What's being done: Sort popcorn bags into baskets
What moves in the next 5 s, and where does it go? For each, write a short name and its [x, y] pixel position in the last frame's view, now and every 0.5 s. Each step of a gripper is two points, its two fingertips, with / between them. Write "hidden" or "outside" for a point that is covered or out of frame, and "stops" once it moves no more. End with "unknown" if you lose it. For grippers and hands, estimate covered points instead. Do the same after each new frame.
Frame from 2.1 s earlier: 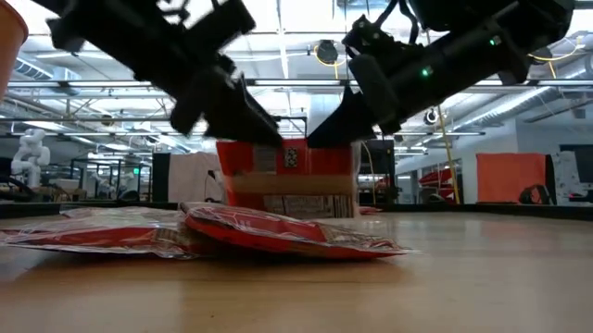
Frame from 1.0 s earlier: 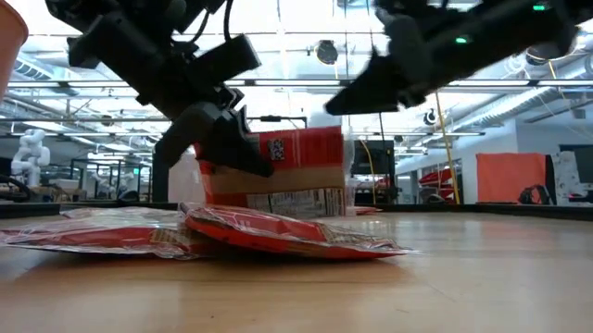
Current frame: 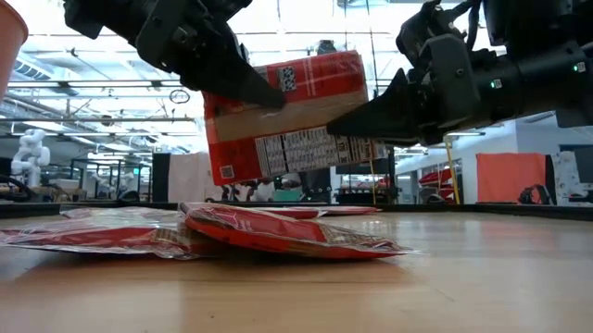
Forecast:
red popcorn bag: [289, 118] [287, 129] [285, 134] [268, 140] [251, 145] [216, 131] [107, 46] [14, 14] hidden hidden hidden
robot's left gripper: [283, 101]/[282, 100] [270, 91]/[264, 86] [294, 107]/[285, 104] [292, 124]/[289, 124] [285, 127]/[283, 127] [226, 114]/[223, 114] [101, 27]/[94, 24] outside outside outside outside
robot's right gripper: [328, 121]/[329, 123] [326, 127]/[326, 127] [325, 130]/[325, 131] [326, 140]/[326, 140] [322, 118]/[326, 123] [323, 91]/[333, 107] [331, 82]/[338, 102] [331, 82]/[338, 102] [331, 81]/[338, 104] stops

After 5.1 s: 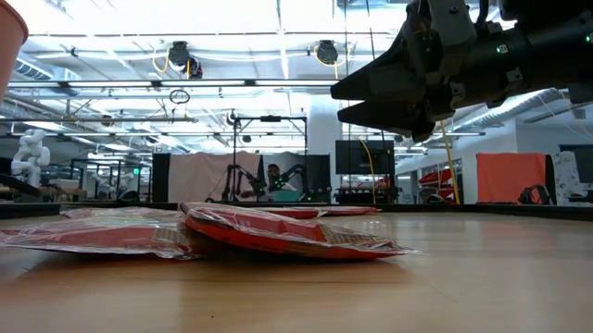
robot's right gripper: [331, 83]/[339, 108] [333, 93]/[341, 116] [333, 94]/[341, 116] [333, 97]/[341, 118] [331, 98]/[340, 119] [331, 98]/[341, 120] [332, 99]/[341, 121] [334, 108]/[343, 128] [335, 106]/[344, 129] [303, 61]/[316, 94] [263, 60]/[278, 79]

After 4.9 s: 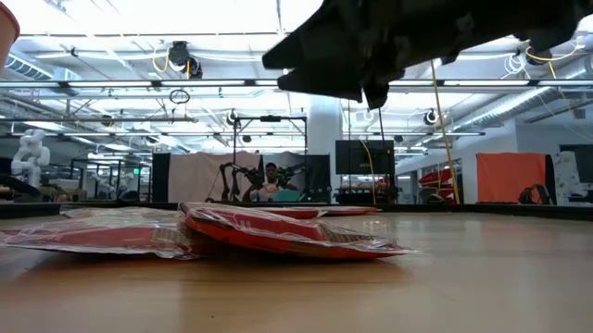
red popcorn bag: [289, 232] [289, 232] [289, 232] [289, 232] [289, 232] [289, 232] [289, 232] [289, 232] [289, 232] [284, 231] [276, 230]
orange plastic basket: [3, 48] [11, 80] [19, 112] stops
robot's left gripper: outside outside outside outside [100, 107]/[99, 107] [89, 87]/[86, 86] [126, 48]/[124, 48] [151, 19]/[149, 18] [156, 21]/[153, 19] [180, 17]/[178, 15] [186, 21]/[184, 19]
robot's right gripper: [263, 53]/[278, 75] [264, 66]/[278, 82] [264, 69]/[278, 84] [264, 77]/[278, 90] [260, 76]/[274, 92] [261, 76]/[274, 91] [287, 87]/[300, 103] [356, 54]/[359, 78] [354, 158]/[341, 174] [406, 221]/[391, 218] [371, 259]/[372, 256]

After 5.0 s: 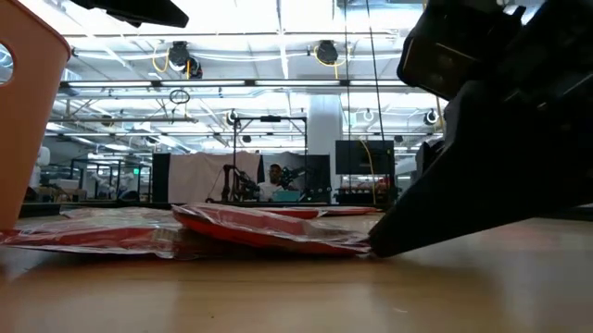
red popcorn bag: [276, 230] [248, 220] [197, 171] [193, 155] [195, 149] [196, 125] [207, 89] [224, 46] [241, 2] [235, 3] [199, 17]
robot's left gripper: [186, 21]/[184, 19] [189, 24]/[187, 23] [203, 71]/[194, 67] [212, 86]/[200, 84] [210, 117]/[205, 121] [207, 110]/[205, 111] [195, 5]/[194, 2] outside outside outside outside
robot's right gripper: [371, 259]/[372, 256] [319, 209]/[320, 209] [255, 128]/[255, 128] [237, 94]/[237, 94] [231, 84]/[231, 84] [235, 52]/[241, 59] [280, 51]/[293, 73] [250, 40]/[268, 65] outside outside [239, 40]/[239, 42]

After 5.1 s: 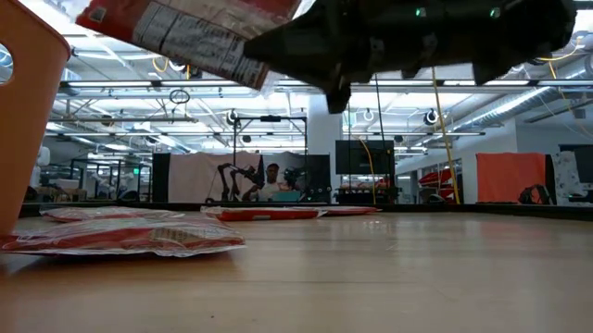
red popcorn bag: [191, 20] [214, 41] [237, 61] [256, 80] [258, 86] [258, 87] [260, 91] [263, 97] [264, 100] [250, 97] [190, 69]
robot's left gripper: outside outside outside [262, 38]/[250, 23] [261, 62]/[254, 54] [269, 63]/[265, 57] [272, 70]/[267, 63] [267, 76]/[261, 70] [264, 70]/[263, 69] [255, 66]/[253, 65] [198, 33]/[196, 32]
robot's right gripper: [244, 38]/[245, 40] [296, 60]/[297, 62] [301, 75]/[302, 76] [307, 86]/[307, 87] [311, 94]/[311, 94] [311, 94]/[311, 95] [311, 97]/[312, 98] [314, 106]/[315, 106] [314, 106]/[315, 106] [305, 91]/[314, 102] [305, 65]/[316, 85]

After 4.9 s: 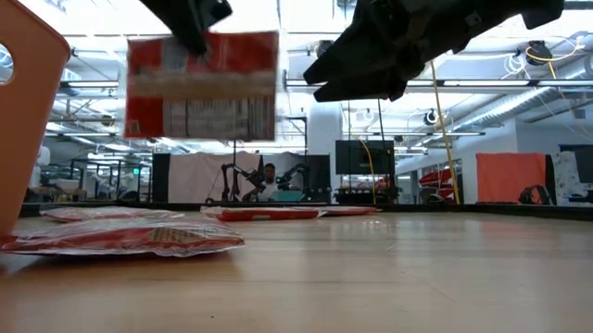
red popcorn bag: [201, 87] [167, 33] hidden hidden hidden hidden hidden hidden hidden hidden hidden
robot's left gripper: [205, 55]/[202, 53] outside outside outside outside outside outside outside outside outside outside
robot's right gripper: [304, 68]/[316, 88] [310, 53]/[319, 77] [307, 36]/[316, 65] [307, 34]/[316, 64] [306, 33]/[316, 65] [309, 26]/[319, 62] [309, 27]/[319, 62] [309, 27]/[319, 62] [310, 29]/[319, 63] stops

